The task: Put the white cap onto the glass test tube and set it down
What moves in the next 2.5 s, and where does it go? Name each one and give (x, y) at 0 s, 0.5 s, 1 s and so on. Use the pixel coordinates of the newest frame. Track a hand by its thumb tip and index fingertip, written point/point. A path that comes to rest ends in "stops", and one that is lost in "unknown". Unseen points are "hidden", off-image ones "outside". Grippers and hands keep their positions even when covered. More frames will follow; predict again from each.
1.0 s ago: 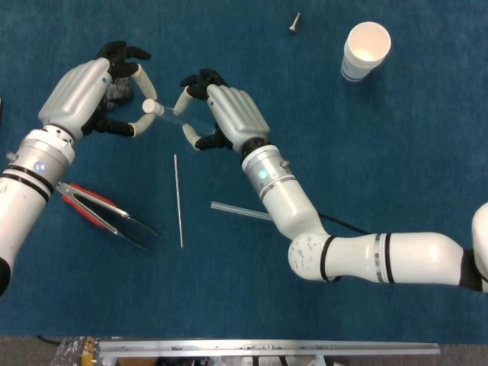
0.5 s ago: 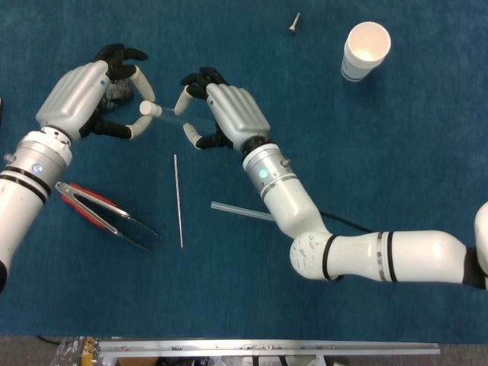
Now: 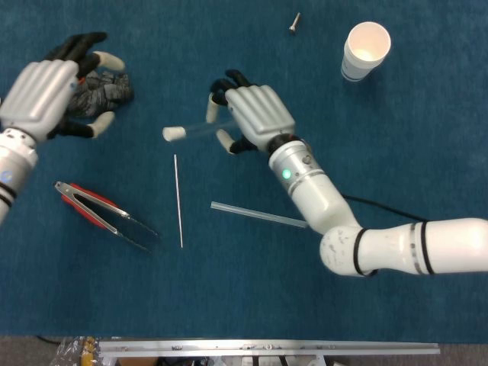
glass test tube: (223, 126) (237, 142) (243, 148) stops
white cap: (174, 133) (191, 152) (197, 165) stops
left robot hand: (111, 115)/(122, 66) (73, 119)/(83, 70) (57, 125)/(65, 76) (49, 124)/(55, 75) (21, 114)/(23, 64) outside
right robot hand: (220, 133)/(210, 120) (236, 148)/(227, 138) (242, 157)/(229, 138) (244, 155)/(224, 120) (290, 141)/(267, 96) (379, 145)/(358, 92)

